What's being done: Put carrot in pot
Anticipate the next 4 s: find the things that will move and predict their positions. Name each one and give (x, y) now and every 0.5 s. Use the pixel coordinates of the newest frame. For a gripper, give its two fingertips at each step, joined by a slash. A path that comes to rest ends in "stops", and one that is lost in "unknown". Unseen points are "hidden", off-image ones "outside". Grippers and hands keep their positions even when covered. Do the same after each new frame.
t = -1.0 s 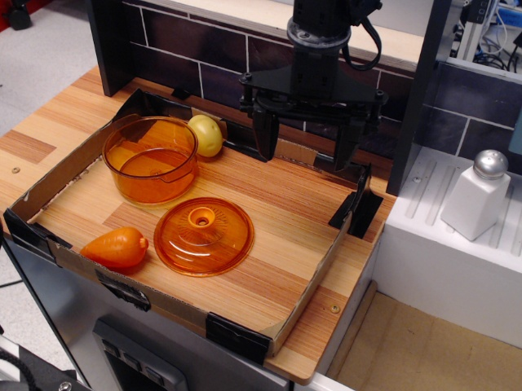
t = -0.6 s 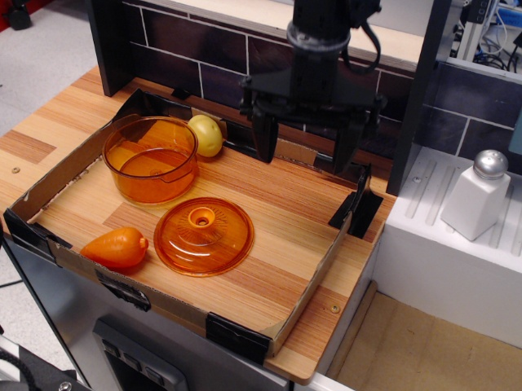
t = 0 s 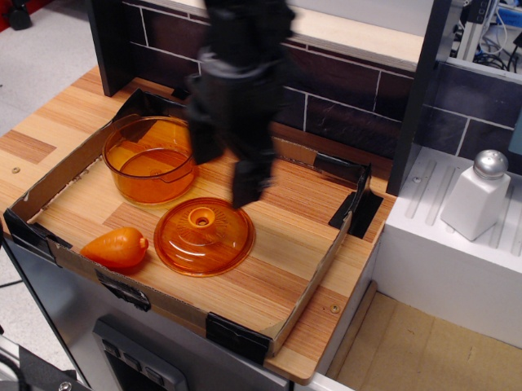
orange toy carrot: (117, 248) (117, 248) (117, 248) (117, 248) (118, 234) (122, 199) (132, 181) (144, 169) (157, 162)
black robot gripper: (205, 161)/(243, 205) (149, 198)/(167, 247) (129, 216)/(146, 266) (121, 225)/(137, 275) (123, 214)/(140, 260) (129, 182)/(148, 221) (133, 155)/(157, 192) (138, 131)/(168, 166) (139, 107)/(177, 140)

